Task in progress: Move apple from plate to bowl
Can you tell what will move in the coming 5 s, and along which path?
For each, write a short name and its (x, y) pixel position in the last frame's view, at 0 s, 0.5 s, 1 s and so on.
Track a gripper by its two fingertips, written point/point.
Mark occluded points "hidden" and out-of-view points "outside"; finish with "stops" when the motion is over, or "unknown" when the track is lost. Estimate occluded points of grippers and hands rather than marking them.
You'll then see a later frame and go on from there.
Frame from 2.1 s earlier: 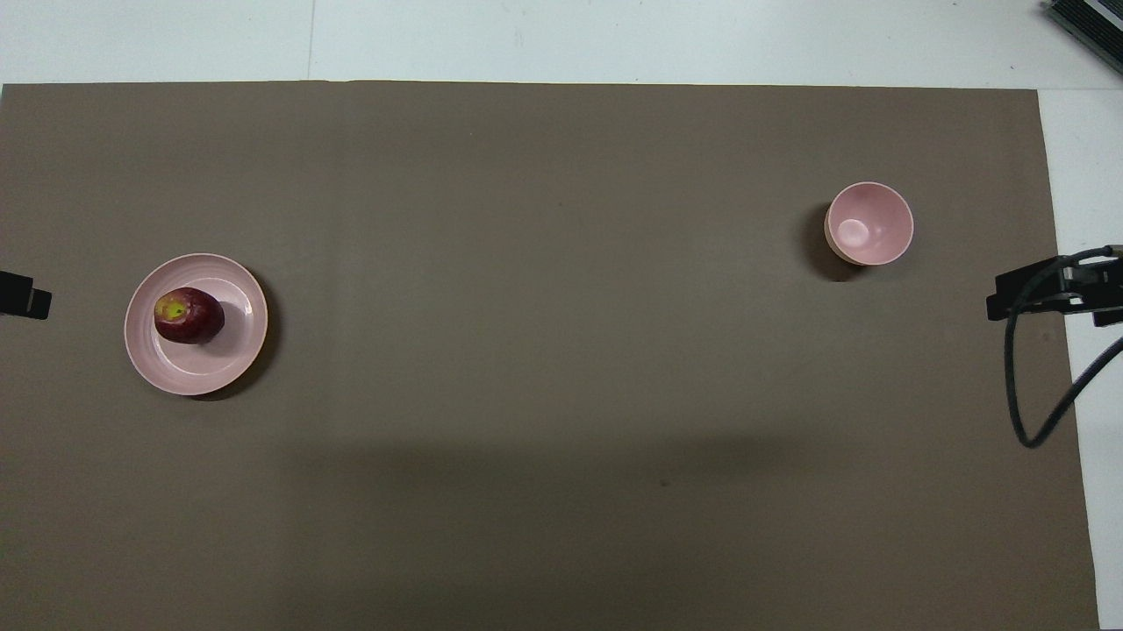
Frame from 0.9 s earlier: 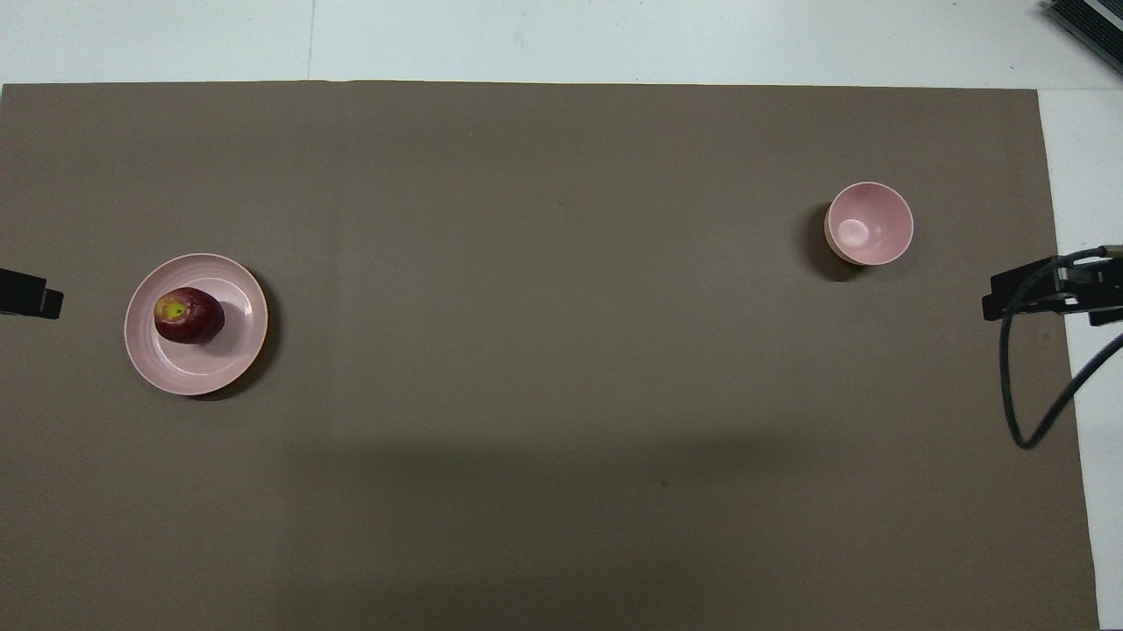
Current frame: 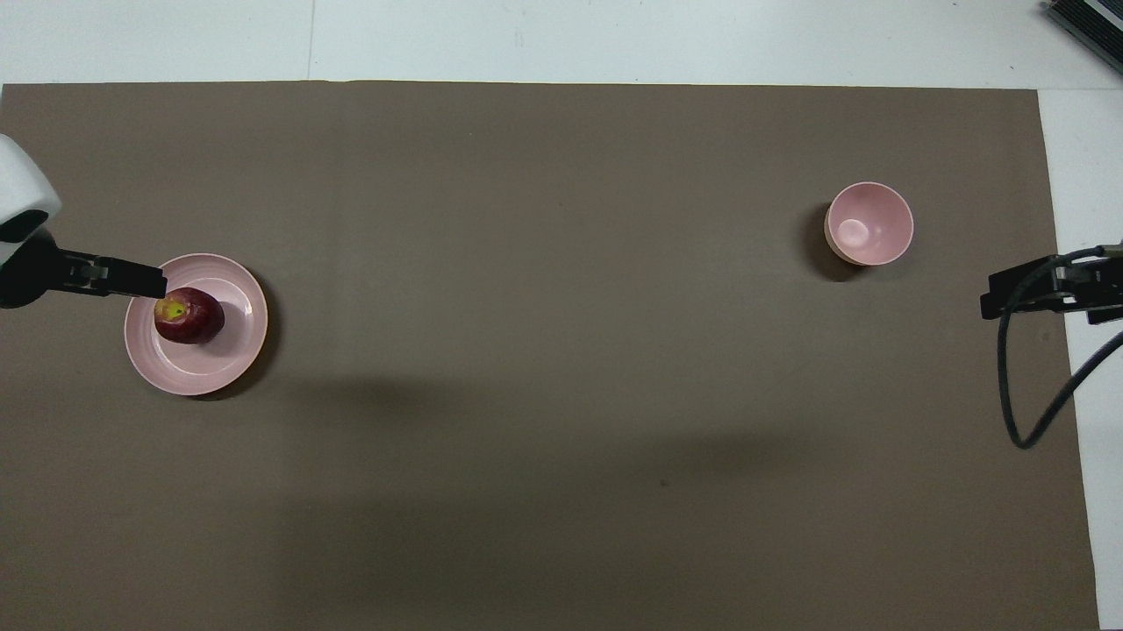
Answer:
dark red apple: (188, 315) (188, 315) (188, 315) (188, 315) (188, 315) (187, 312) (217, 294) (325, 291) (450, 307) (537, 319) (567, 326)
robot's left gripper: (155, 285)/(67, 277) (157, 309)/(81, 297) (196, 322)/(129, 312) (207, 310)/(142, 301) (212, 311)/(148, 303) (212, 313)/(160, 307) (223, 282)/(168, 276) (352, 280)/(303, 284) (489, 291)/(446, 306) (559, 298)/(517, 319) (582, 302)/(543, 326)
robot's right gripper: (1090, 312)/(990, 307) (1053, 321)/(958, 318) (972, 341)/(889, 335) (878, 372)/(801, 346) (825, 391)/(758, 329) (735, 394)/(683, 312) (619, 399)/(581, 314) (618, 399)/(581, 313) (591, 386)/(561, 303) (650, 370)/(632, 288) (650, 378)/(638, 297)

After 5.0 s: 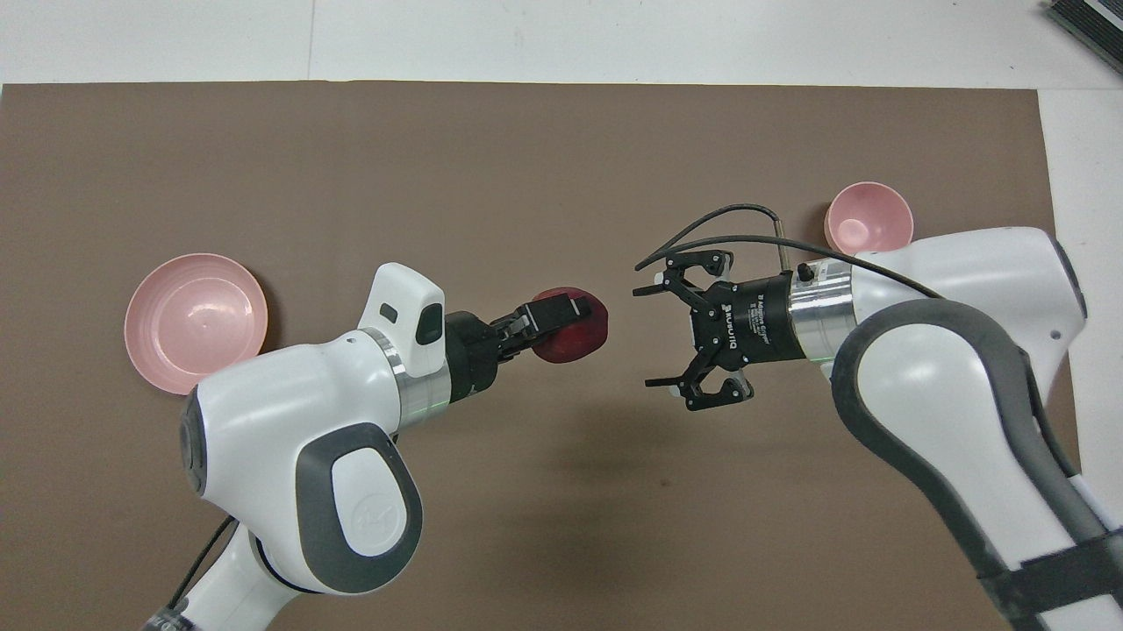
dark red apple: (568, 326) (589, 340) (595, 348) (595, 350) (595, 351) (595, 351) (663, 326) (746, 305) (817, 282) (884, 248) (881, 231)
robot's left gripper: (584, 303)/(545, 327) (607, 319)/(565, 341) (614, 328)/(572, 349) (613, 329)/(571, 351) (613, 329)/(571, 351) (613, 321)/(563, 351) (586, 301)/(537, 333) (481, 317)/(420, 328) (331, 307)/(264, 298) (175, 280)/(91, 268) (63, 296)/outside
robot's right gripper: (650, 378)/(638, 297) (623, 387)/(611, 307) (611, 393)/(598, 312) (604, 381)/(595, 315) (604, 381)/(595, 316) (605, 382)/(595, 317) (666, 353)/(656, 289) (769, 329)/(753, 273) (849, 294)/(814, 253) (924, 245)/(873, 225) (913, 228)/(864, 213)

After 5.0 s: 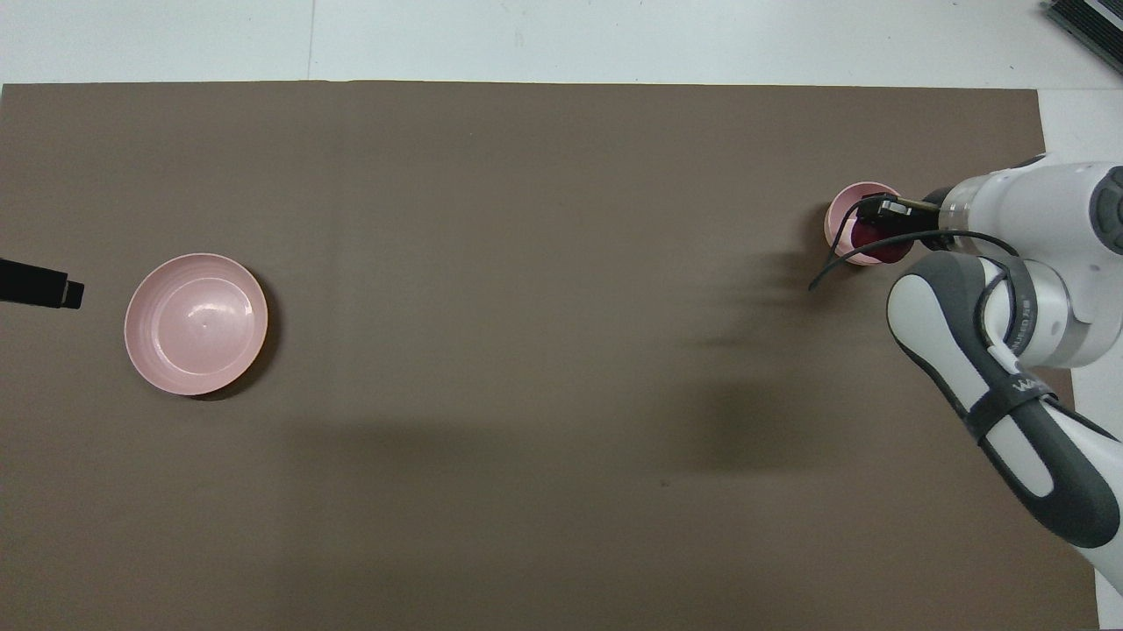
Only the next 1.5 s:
dark red apple: (883, 231) (867, 228) (862, 218) (860, 217)
robot's left gripper: (67, 295)/outside (58, 311)/outside (54, 313)/outside (48, 313)/outside
robot's right gripper: (914, 228)/(865, 213) (915, 226)/(858, 208) (929, 205)/(865, 188) (1000, 215)/(922, 200)

